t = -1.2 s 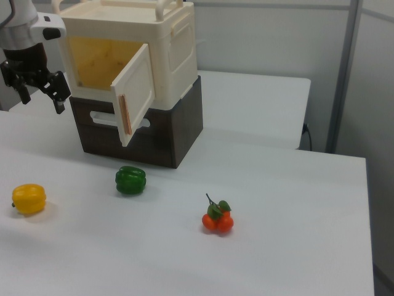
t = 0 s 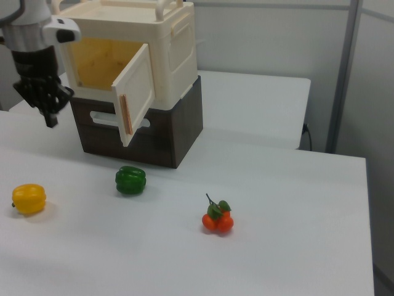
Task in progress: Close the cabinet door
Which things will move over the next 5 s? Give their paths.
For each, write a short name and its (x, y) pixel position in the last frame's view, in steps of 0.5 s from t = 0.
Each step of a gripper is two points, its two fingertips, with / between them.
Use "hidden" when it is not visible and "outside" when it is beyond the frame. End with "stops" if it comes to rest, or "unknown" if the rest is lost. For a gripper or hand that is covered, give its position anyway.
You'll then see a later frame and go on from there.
cream cabinet door with orange handle: (134, 92) (134, 92) (134, 92) (127, 91) (115, 88) (104, 82) (107, 75) (109, 69) (110, 68) stops
black robot gripper: (49, 126)/(53, 126) (97, 124)/(100, 124) (144, 122)/(148, 123) (150, 117)/(153, 118) (127, 105)/(130, 106) (113, 90)/(115, 91) (112, 83)/(115, 85) (111, 77)/(114, 78) (111, 75)/(114, 76) (111, 74)/(114, 75) (99, 78)/(106, 82)

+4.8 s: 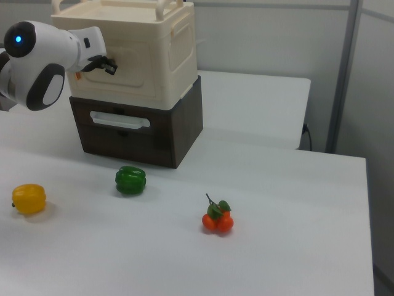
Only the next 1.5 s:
black robot gripper: (111, 73)/(114, 74) (81, 86)/(95, 92) (51, 100)/(77, 111) (34, 108)/(66, 121)

